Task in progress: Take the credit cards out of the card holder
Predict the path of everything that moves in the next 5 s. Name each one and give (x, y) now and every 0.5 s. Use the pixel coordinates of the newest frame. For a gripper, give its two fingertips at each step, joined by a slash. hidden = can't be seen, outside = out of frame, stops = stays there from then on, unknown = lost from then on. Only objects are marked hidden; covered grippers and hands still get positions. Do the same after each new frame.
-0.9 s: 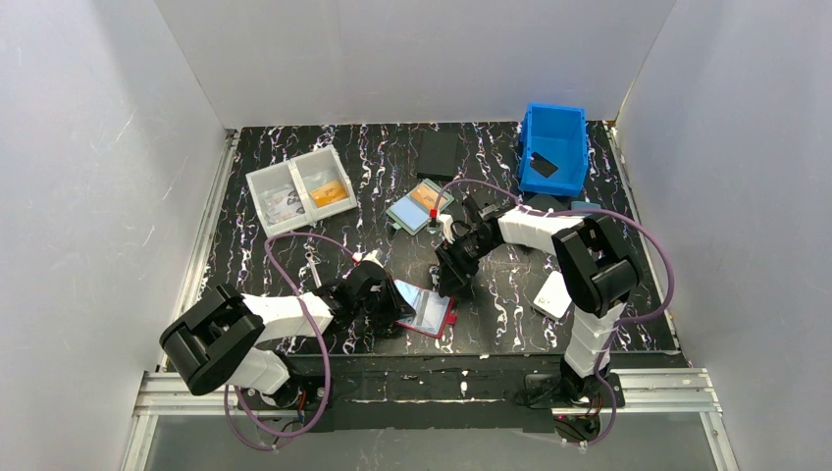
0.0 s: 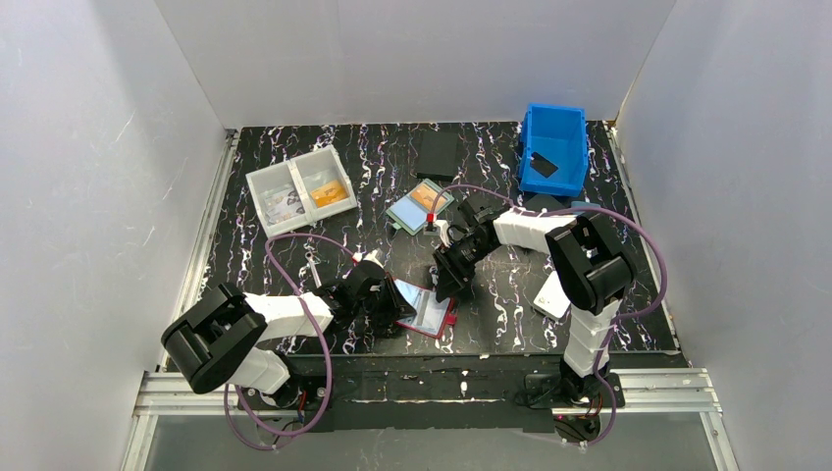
robot's left gripper: (414, 311)/(415, 311) (414, 311)/(415, 311) (414, 311)/(415, 311) (414, 311)/(415, 311) (414, 311)/(417, 310) (409, 312)/(427, 305) (407, 314)/(429, 310) (415, 317)/(424, 316) (406, 318)/(419, 315) (397, 315)/(411, 310) (397, 316)/(410, 312)
robot's right gripper: (436, 300)/(441, 293) (436, 296)/(441, 288) (438, 297)/(444, 288) (438, 300)/(443, 292) (436, 300)/(440, 293) (428, 302)/(431, 298) (421, 299)/(425, 300) (417, 293)/(421, 295) (423, 296)/(427, 293) (427, 301)/(431, 298) (423, 303)/(423, 303)

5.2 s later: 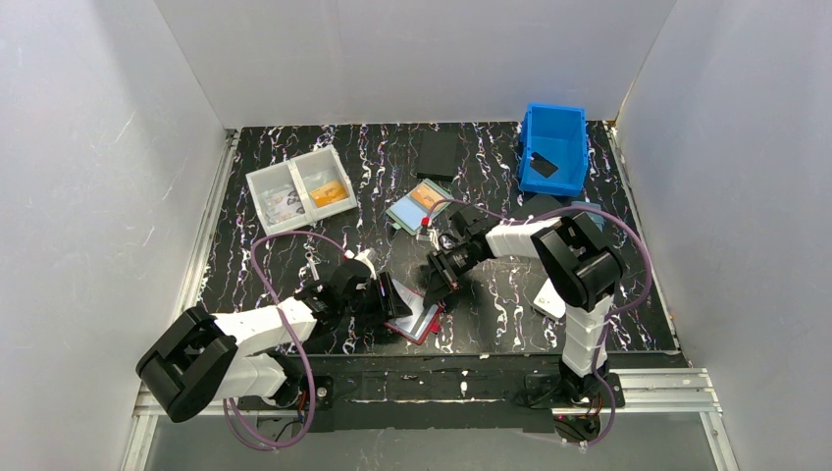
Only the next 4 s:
red card holder: (410, 311) (409, 311) (406, 308) (405, 296) (416, 289) (421, 285) (422, 284) (424, 289) (423, 293)
silver credit card: (420, 317) (420, 317) (417, 313) (418, 299) (429, 290) (434, 286) stops
robot's left gripper: (397, 316)/(410, 312) (391, 309)/(405, 304) (399, 304)/(399, 303) (407, 287)/(408, 286) (417, 282)/(418, 282) (422, 279)/(422, 278) (414, 286)/(417, 283) (409, 290)/(409, 289) (400, 295)/(401, 294)
robot's right gripper: (422, 306)/(422, 306) (419, 319)/(419, 319) (421, 316)/(422, 315) (427, 290)/(428, 286) (424, 289)/(426, 290) (425, 286)/(426, 287) (427, 288)/(427, 288) (430, 295)/(430, 295) (441, 292)/(441, 292)

